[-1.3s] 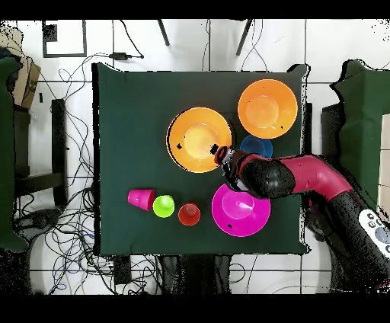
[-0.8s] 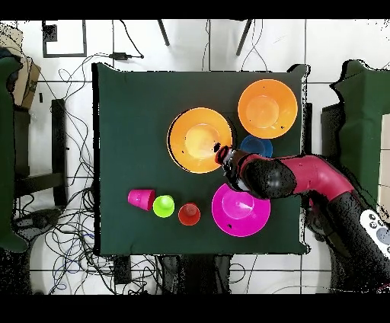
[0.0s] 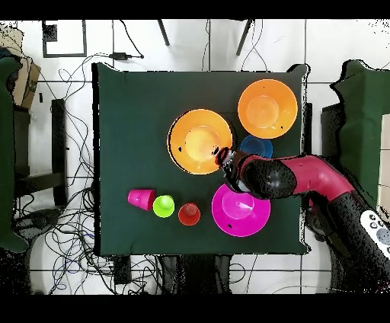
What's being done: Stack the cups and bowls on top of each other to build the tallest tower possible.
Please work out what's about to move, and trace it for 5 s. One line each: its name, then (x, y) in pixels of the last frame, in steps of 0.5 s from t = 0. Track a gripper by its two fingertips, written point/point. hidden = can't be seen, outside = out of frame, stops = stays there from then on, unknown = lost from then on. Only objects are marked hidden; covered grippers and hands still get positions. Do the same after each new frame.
gripper: (225, 155)/(225, 155) (224, 156)/(224, 156) (224, 156)/(224, 156) (221, 160)/(221, 160) (220, 160)/(220, 160) (220, 161)/(220, 161) (220, 161)/(220, 161) (220, 161)/(220, 161) (220, 161)/(220, 161) (217, 159)/(223, 162) (215, 158)/(225, 163)

